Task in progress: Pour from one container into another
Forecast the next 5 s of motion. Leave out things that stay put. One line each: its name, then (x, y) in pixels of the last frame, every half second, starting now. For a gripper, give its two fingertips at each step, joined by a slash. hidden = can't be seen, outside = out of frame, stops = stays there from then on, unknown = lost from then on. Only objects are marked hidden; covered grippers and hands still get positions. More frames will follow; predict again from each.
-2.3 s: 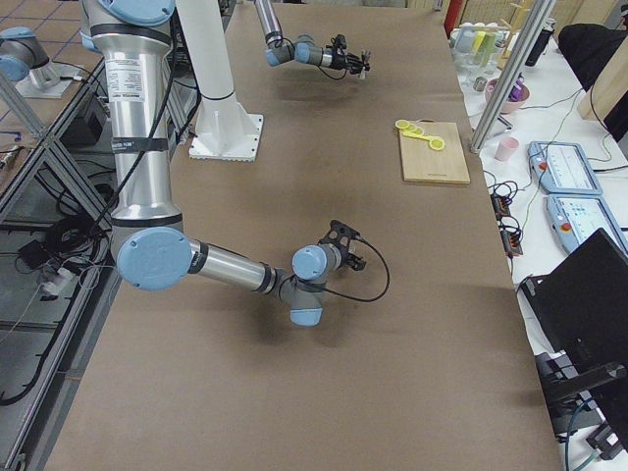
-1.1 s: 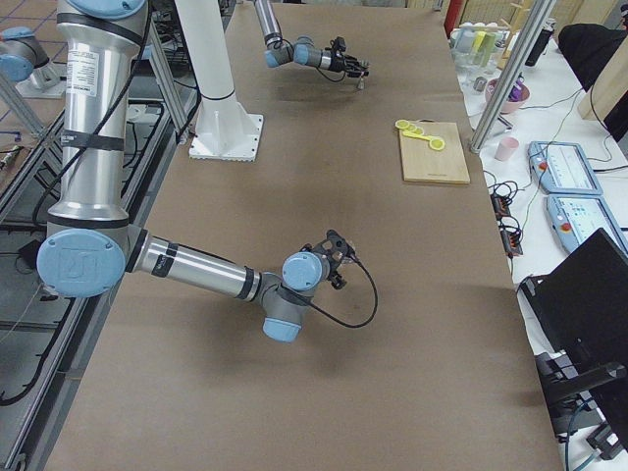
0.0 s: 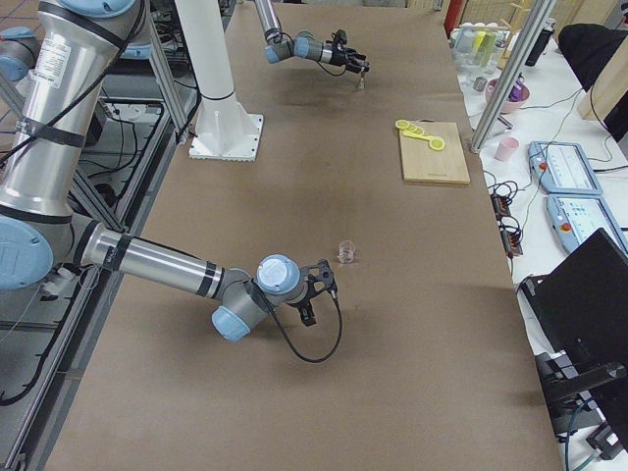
robot's left gripper: (364, 61)/(367, 71) (366, 52)/(369, 63) (373, 48)/(373, 60) (378, 58)/(376, 73) (374, 72)/(370, 88) (366, 77)/(362, 92) (367, 65)/(365, 81) (376, 54)/(375, 68) (382, 31)/(377, 42) (374, 5)/(369, 14) outside/(350, 5)
robot's right gripper: (301, 286)/(311, 315) (311, 277)/(314, 307) (292, 274)/(292, 306) (270, 296)/(268, 332) (267, 306)/(263, 343) (271, 303)/(267, 339) (268, 324)/(262, 362) (281, 335)/(277, 373) (290, 333)/(288, 371) (303, 302)/(300, 336) (296, 279)/(291, 312)

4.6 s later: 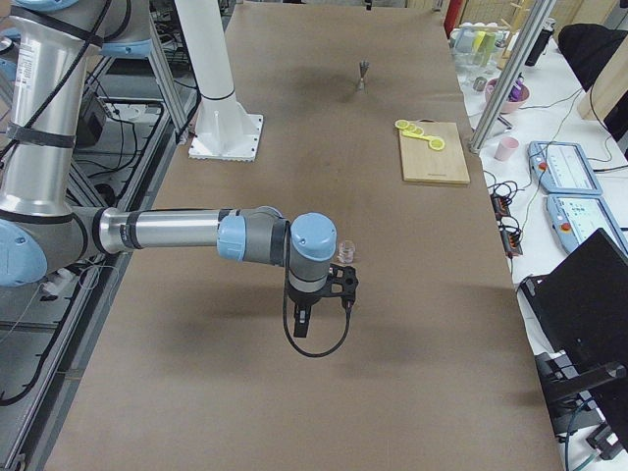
robot's left gripper: (372, 3)/(367, 12) outside/(348, 4) outside/(335, 1) outside stops
robot's right gripper: (303, 298)/(300, 332) (296, 277)/(291, 310) (309, 256)/(308, 288) (313, 218)/(309, 247) (342, 224)/(340, 252) (345, 244)/(346, 273) (346, 259)/(345, 289) (348, 260)/(347, 290) (349, 258)/(348, 288) stops

